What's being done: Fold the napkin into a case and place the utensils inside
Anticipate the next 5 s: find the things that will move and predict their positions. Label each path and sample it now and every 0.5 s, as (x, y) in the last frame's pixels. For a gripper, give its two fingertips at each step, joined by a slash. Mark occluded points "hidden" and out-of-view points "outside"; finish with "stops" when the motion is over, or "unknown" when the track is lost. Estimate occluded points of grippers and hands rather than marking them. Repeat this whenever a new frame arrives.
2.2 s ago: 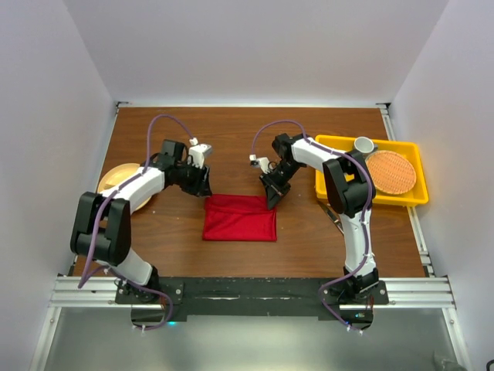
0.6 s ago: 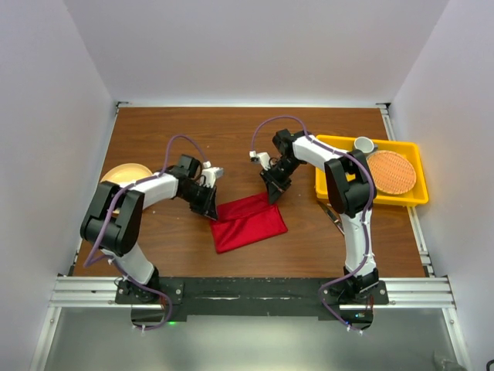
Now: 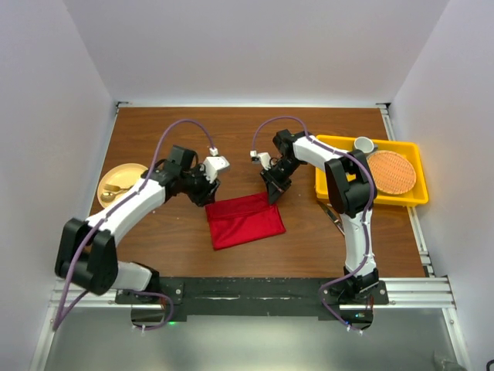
robot's left gripper: (210, 195)/(214, 201) (226, 207)/(227, 219) (226, 212)/(227, 220) (227, 215)/(227, 215) (234, 211)/(234, 211) (230, 223)/(230, 223) (232, 221)/(232, 221) (231, 221)/(231, 221) (229, 219)/(229, 219) (230, 214)/(230, 214) (230, 214)/(230, 214)
robot's right gripper: (271, 204)/(271, 204) (271, 204)/(271, 204) (270, 204)/(270, 204) (270, 204)/(270, 204) (270, 204)/(270, 204) (270, 204)/(270, 204) (270, 198)/(272, 196) (268, 190)/(271, 188) (267, 198)/(271, 196) (270, 205)/(272, 204) (268, 204)/(269, 204)

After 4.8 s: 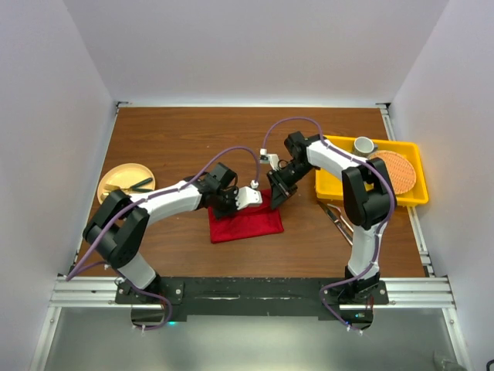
robot's left gripper: (230, 214)/(230, 214) (230, 215)/(230, 215) (231, 214)/(231, 214) (228, 186)/(229, 188) (235, 206)/(236, 206) (234, 190)/(240, 188) (231, 194)/(236, 189) (240, 179)/(240, 179) (261, 192)/(261, 192) (264, 195)/(264, 195) (263, 195)/(264, 194)
robot's right gripper: (271, 208)/(271, 208) (259, 183)/(262, 182) (265, 201)/(270, 201) (265, 201)/(269, 201) (263, 201)/(266, 201) (262, 200)/(265, 201) (262, 201)/(264, 201) (262, 201)/(264, 201) (263, 201)/(263, 201) (261, 194)/(264, 193) (265, 204)/(266, 204)

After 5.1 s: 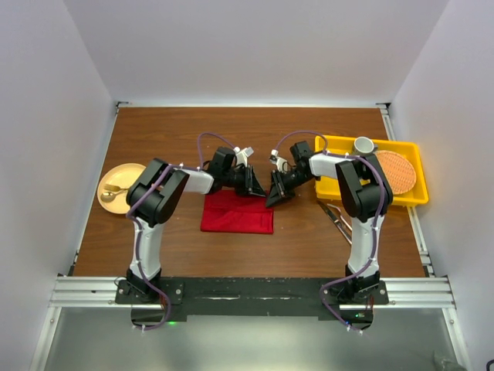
robot's left gripper: (263, 195)/(265, 194) (259, 189)/(259, 189) (259, 196)/(259, 196) (259, 196)/(259, 196) (259, 195)/(259, 195) (240, 192)/(243, 191) (222, 198)/(225, 196) (242, 215)/(243, 223) (244, 232)/(244, 237) (244, 230)/(244, 230) (247, 210)/(247, 210)
robot's right gripper: (266, 206)/(267, 206) (265, 208)/(265, 208) (265, 207)/(265, 207) (255, 184)/(256, 185) (260, 208)/(261, 208) stops

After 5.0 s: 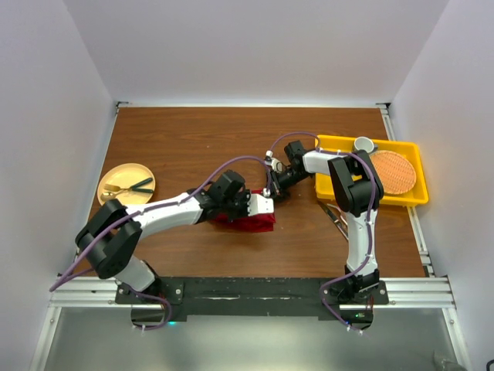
robot's left gripper: (247, 210)/(247, 210) (238, 225)/(238, 234) (241, 225)/(240, 231) (243, 222)/(243, 222) (241, 203)/(241, 203) stops
robot's right gripper: (262, 206)/(263, 206) (263, 206)/(263, 206) (263, 206)/(263, 206) (263, 206)/(263, 206) (262, 206)/(263, 206) (261, 203)/(262, 204) (263, 185)/(271, 184) (260, 194)/(265, 190) (260, 195)/(265, 189) (252, 190)/(256, 181) (256, 201)/(259, 193)

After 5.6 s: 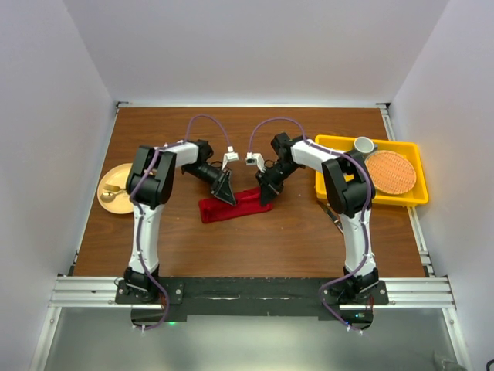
red cloth napkin: (235, 205) (235, 203) (235, 207) (235, 207) (235, 207) (234, 207) (232, 211) (230, 213) stops
robot's left gripper: (235, 202)/(236, 202) (218, 171)/(223, 182) (244, 183)/(248, 194) (254, 189)/(256, 198) (257, 199)/(258, 204) (256, 203)/(256, 203) (253, 209)/(253, 209) (248, 210)/(248, 210) stops
robot's right gripper: (262, 204)/(262, 204) (261, 206)/(261, 206) (260, 209)/(260, 209) (260, 209)/(260, 209) (260, 209)/(260, 209) (260, 209)/(260, 209) (260, 209)/(261, 209) (260, 208)/(261, 207) (256, 192)/(257, 191) stops

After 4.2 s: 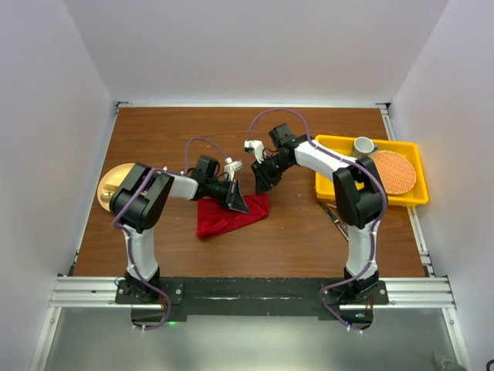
red cloth napkin: (229, 214) (229, 214) (229, 214) (229, 214) (228, 214) (228, 214) (231, 211) (229, 209) (228, 206) (232, 204) (232, 203)
robot's left gripper: (248, 211)/(248, 211) (248, 211)/(248, 211) (248, 211)/(248, 211) (248, 211)/(248, 211) (247, 211)/(247, 211) (247, 210)/(247, 210) (250, 203)/(250, 203) (248, 203)/(248, 203) (247, 200)/(247, 200) (253, 197)/(253, 197) (250, 197)/(250, 197)

